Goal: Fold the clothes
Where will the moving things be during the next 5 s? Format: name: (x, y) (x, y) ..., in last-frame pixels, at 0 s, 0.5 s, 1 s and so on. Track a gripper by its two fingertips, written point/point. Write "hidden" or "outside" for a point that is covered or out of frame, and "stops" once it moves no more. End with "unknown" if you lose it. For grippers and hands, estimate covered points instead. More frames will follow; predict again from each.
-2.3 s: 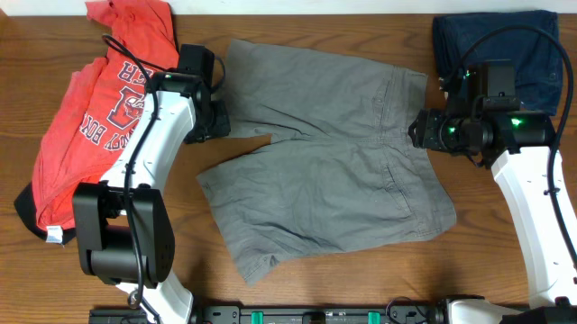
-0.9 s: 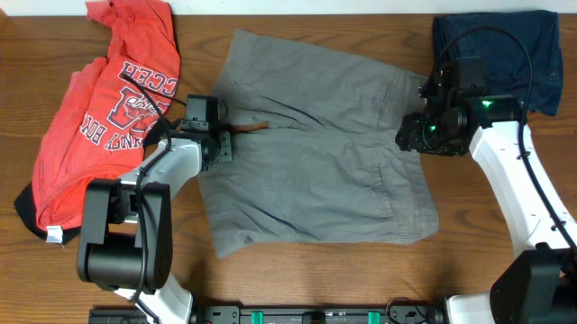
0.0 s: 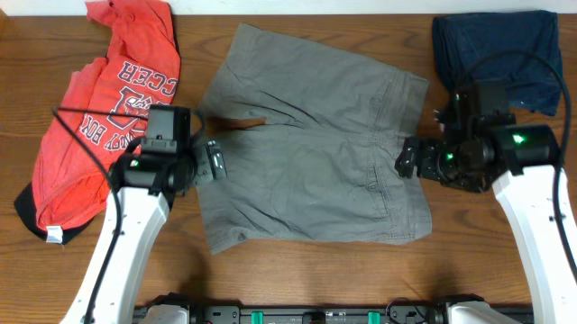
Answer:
grey shorts: (313, 144) (312, 144) (311, 144) (311, 144) (311, 144) (310, 144) (309, 143) (308, 142) (307, 141) (306, 141) (306, 134)
robot's left gripper: (171, 170)/(217, 162) (194, 210)/(231, 187) (197, 259)/(221, 222) (205, 257)/(220, 229) (210, 246)/(215, 236) (220, 246)/(239, 219) (228, 255)/(257, 225) (233, 241)/(240, 231) (233, 230)/(233, 230) (233, 227)/(233, 226) (232, 224)/(233, 223)
robot's right gripper: (397, 165)/(443, 176) (411, 185)/(449, 206) (411, 205)/(439, 233) (410, 203)/(436, 229) (406, 203)/(430, 227) (403, 195)/(430, 221) (402, 194)/(430, 220) (403, 194)/(429, 218) (390, 208)/(416, 229) (381, 233)/(403, 256) (391, 237)/(391, 237)

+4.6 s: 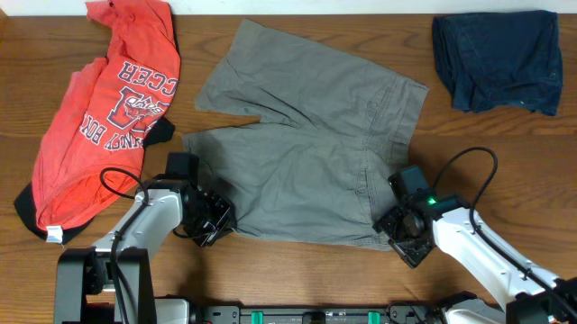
grey shorts: (306, 140) (307, 132) (307, 116) (306, 116) (305, 138) (309, 149) (312, 145) (315, 142) (317, 135) stops
robot's left gripper: (233, 227)/(233, 226) (232, 222)/(232, 221) (227, 167)/(228, 167) (211, 145)/(212, 145) (208, 147)/(209, 147) (226, 129)/(226, 129) (242, 110)/(242, 109) (246, 102)/(247, 102) (211, 95)/(242, 82) (202, 104)/(238, 95) (201, 130)/(240, 132)
robot's right gripper: (382, 234)/(401, 255) (393, 236)/(393, 236) (413, 181)/(413, 181) (424, 167)/(424, 167) (436, 177)/(436, 177) (421, 177)/(421, 177) (419, 147)/(419, 147) (412, 142)/(412, 142) (420, 119)/(445, 131) (408, 109)/(449, 123) (367, 127)/(398, 130)

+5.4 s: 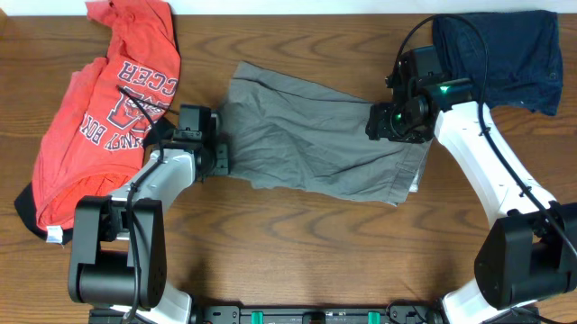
grey shorts: (318, 136) (316, 138) (316, 138) (312, 135) (310, 134) (307, 131) (303, 131) (297, 133) stops
robot's left gripper: (203, 166)/(221, 165) (198, 208)/(213, 202) (199, 166)/(216, 161) (213, 112)/(223, 111) (242, 106)/(249, 107) (246, 91)/(253, 92) (223, 104)/(230, 103) (203, 106)/(216, 105) (235, 106)/(247, 106) (272, 109)/(280, 109) (245, 104)/(256, 102)
robot's right gripper: (368, 130)/(393, 132) (367, 140)/(389, 143) (370, 153)/(377, 154) (366, 151)/(371, 152) (365, 150)/(370, 151) (365, 149)/(370, 150) (366, 124)/(371, 125) (353, 111)/(380, 111) (315, 104)/(342, 98) (311, 108)/(331, 105) (339, 99)/(360, 97)

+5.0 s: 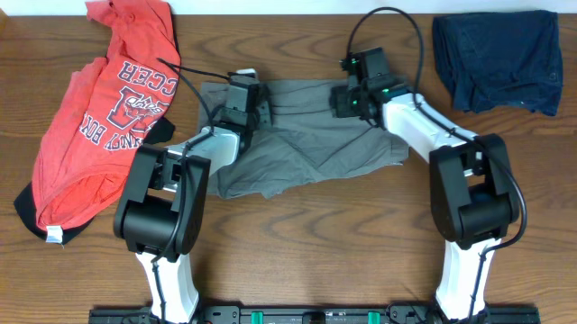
grey shorts: (294, 134) (294, 134) (294, 134) (294, 134) (294, 134) (293, 134) (290, 132) (303, 131) (341, 124) (315, 133) (297, 141)
robot's left gripper: (248, 104)/(258, 103) (238, 103)/(248, 102) (214, 106)/(248, 103) (197, 133)/(236, 130) (197, 134)/(235, 131) (197, 134)/(235, 131) (197, 136)/(235, 133) (190, 134)/(229, 130) (186, 130)/(225, 125) stops
robot's right gripper: (335, 100)/(357, 98) (386, 97)/(411, 100) (402, 114)/(435, 121) (404, 129)/(434, 140) (395, 138)/(418, 148) (387, 131)/(406, 141) (371, 141)/(371, 141) (406, 131)/(406, 131) (435, 92)/(435, 92) (341, 92)/(341, 92) (287, 128)/(289, 128)

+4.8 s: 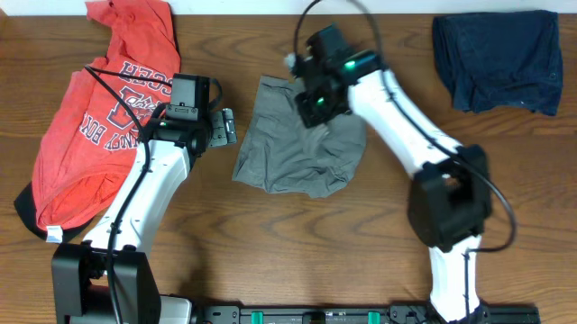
grey shorts: (300, 140) (292, 142) (294, 141) (294, 141) (294, 141) (294, 141) (294, 141) (320, 132) (349, 116) (368, 109) (376, 106)
robot's left gripper: (186, 130)/(225, 125) (186, 130)/(225, 125) (185, 128)/(225, 123) (163, 129)/(203, 119) stops
robot's right gripper: (303, 118)/(303, 118) (254, 141)/(287, 124) (293, 120)/(299, 118) (271, 155)/(271, 155) (260, 167)/(260, 167) (271, 147)/(275, 146) (305, 156)/(308, 155) (332, 148)/(355, 145) (375, 114)/(415, 110) (318, 95)/(357, 89) (320, 113)/(358, 110)

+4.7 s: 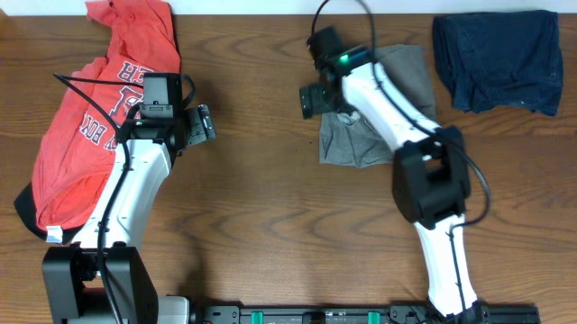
grey shorts: (376, 106) (376, 106) (389, 101) (421, 89) (479, 68) (537, 46) (550, 41) (532, 47) (514, 52) (508, 50) (501, 47)
robot's right gripper: (311, 111)/(350, 106) (332, 113)/(352, 111) (358, 111)/(360, 111) (399, 47)/(401, 47) outside outside (564, 15)/(566, 15) (463, 35)/(493, 29) (441, 34)/(472, 30) (508, 21)/(537, 26) (467, 58)/(505, 67)

